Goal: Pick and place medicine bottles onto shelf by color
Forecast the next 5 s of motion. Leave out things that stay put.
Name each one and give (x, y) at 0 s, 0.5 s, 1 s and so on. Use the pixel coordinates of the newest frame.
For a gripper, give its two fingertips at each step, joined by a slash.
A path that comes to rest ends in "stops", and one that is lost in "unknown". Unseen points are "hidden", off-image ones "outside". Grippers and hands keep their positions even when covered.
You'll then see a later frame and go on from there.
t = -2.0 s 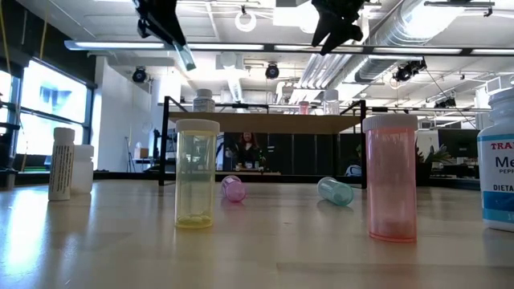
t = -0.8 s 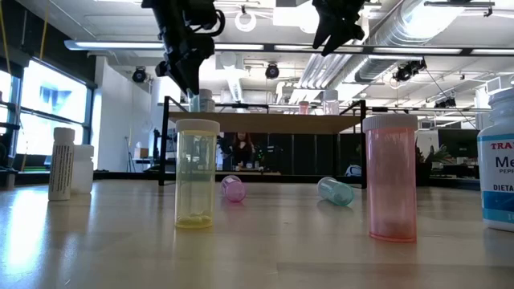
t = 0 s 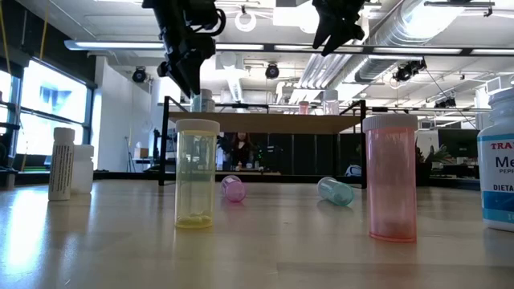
robot's left gripper: (191, 97)/(197, 94) (190, 98)/(198, 94) (188, 81)/(196, 75) (187, 61)/(192, 51) (170, 57)/(170, 41) (164, 45)/(160, 27) (159, 39)/(153, 19) (156, 36)/(148, 14) (155, 36)/(148, 14) (158, 39)/(152, 19) (158, 39)/(151, 19)
robot's right gripper: (314, 49)/(322, 56) (315, 49)/(323, 57) (328, 49)/(336, 59) (338, 39)/(347, 50) (375, 21)/(386, 33) (437, 41)/(451, 55) (453, 35)/(475, 61) outside outside (512, 51)/outside outside

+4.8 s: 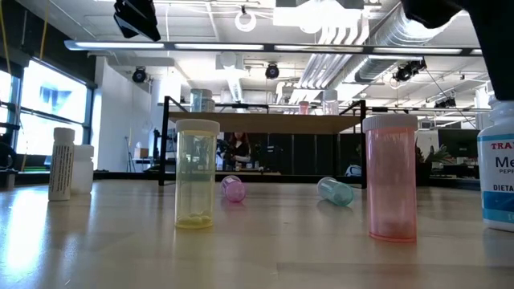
white bottle with blue label: (509, 160) (512, 144) (469, 103) (369, 64) (325, 61) (316, 64) (326, 70) (330, 80) (329, 95) (331, 101) (330, 102)
robot's left gripper: (158, 39)/(151, 19) (157, 39)/(151, 19) (160, 42)/(154, 24) (169, 56)/(169, 41) (171, 65)/(176, 53) (171, 70)/(177, 59) stops
robot's right gripper: outside outside (483, 68)/(508, 80) (355, 41)/(371, 55) (319, 43)/(328, 53) (318, 54)/(325, 60) (327, 57)/(332, 61) (334, 70)/(337, 72) (332, 86)/(334, 87) (333, 97)/(334, 98) (332, 101)/(333, 101)

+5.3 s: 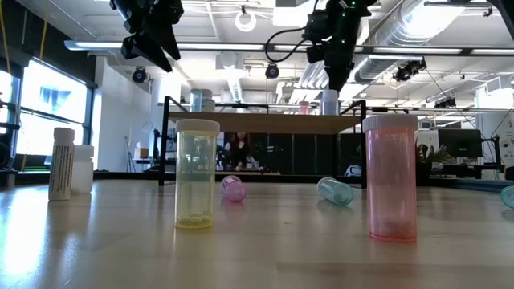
plain white bottle: (80, 169) (80, 169) (80, 169) (80, 169) (80, 169) (80, 169) (80, 169) (80, 169) (83, 158) (191, 74) (204, 47)
robot's left gripper: (171, 71)/(178, 60) (171, 71)/(178, 60) (164, 71)/(170, 60) (130, 90)/(134, 80) (85, 118)/(91, 111) (78, 127)/(85, 122) (79, 146)/(87, 146) (77, 153)/(82, 153) (84, 141)/(85, 139) (188, 68)/(192, 62) (208, 32)/(214, 30)
robot's right gripper: (332, 101)/(332, 102) (328, 96)/(330, 96) (323, 75)/(327, 75) (325, 61)/(329, 64) (318, 52)/(324, 57) (317, 52)/(325, 57) (317, 52)/(325, 57) (317, 52)/(325, 57) (318, 52)/(324, 57) (318, 52)/(324, 57) (311, 50)/(318, 55)

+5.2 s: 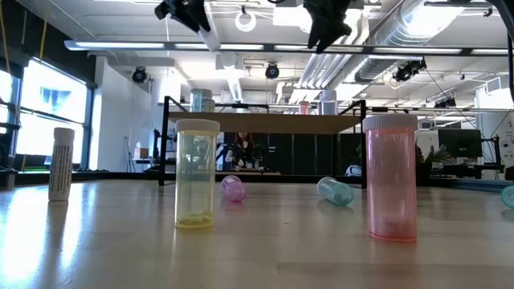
plain white bottle: (209, 36) (225, 57) (226, 84) (221, 94) (222, 98) (223, 103) stops
robot's left gripper: (202, 33)/(208, 31) (218, 51)/(224, 49) (223, 82)/(228, 81) (215, 87)/(220, 85) (218, 95)/(223, 94) (217, 96)/(223, 94) (217, 91)/(224, 88) (210, 61)/(214, 54) (183, 62)/(184, 50) (161, 53)/(160, 34) (157, 42)/(152, 19)
robot's right gripper: (309, 49)/(317, 54) (309, 49)/(316, 54) (309, 49)/(316, 54) (308, 49)/(315, 54) (308, 48)/(315, 54) (308, 48)/(315, 54) (313, 44)/(320, 51) (314, 28)/(319, 39) (323, 40)/(329, 50) (331, 69)/(343, 79) (339, 122)/(363, 129)

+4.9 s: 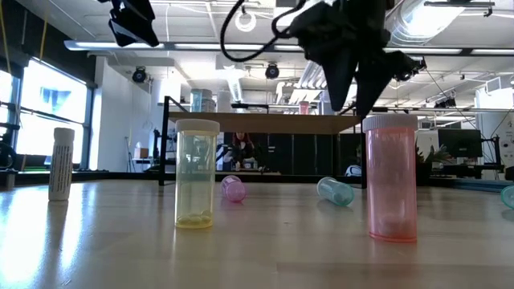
teal pill bottle: (335, 191) (335, 191) (338, 191) (345, 192) (314, 149) (275, 96) (260, 83) (253, 92) (247, 101) stops
robot's right gripper: (339, 113)/(361, 119) (323, 151)/(351, 160) (318, 189)/(347, 196) (330, 195)/(342, 198) (303, 149)/(313, 153) (260, 78)/(268, 81) (261, 66)/(268, 67) (248, 83)/(255, 83) (242, 94)/(248, 93) (241, 95)/(252, 95) (241, 93)/(253, 93)

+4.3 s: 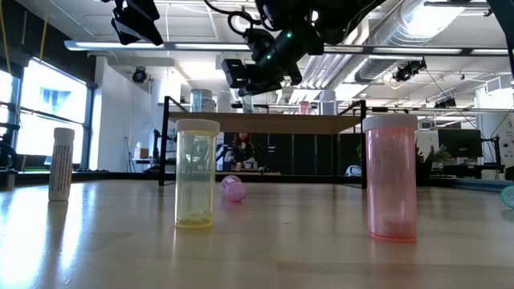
slim white bottle with black text: (62, 164) (62, 164) (62, 164) (62, 164) (62, 164) (62, 164) (62, 164) (62, 164) (64, 164) (85, 146) (162, 95)
robot's left gripper: (160, 43)/(156, 21) (160, 43)/(156, 21) (160, 43)/(156, 21) (160, 43)/(156, 21) (120, 44)/(108, 22) (71, 102)/(49, 87) (69, 129)/(47, 119) (77, 152)/(56, 148) (77, 155)/(65, 154) (78, 150)/(71, 148) (176, 86)/(176, 83)
robot's right gripper: (241, 95)/(249, 94) (240, 94)/(252, 93) (241, 89)/(253, 89) (238, 71)/(250, 72) (244, 17)/(256, 22) outside outside outside outside outside outside

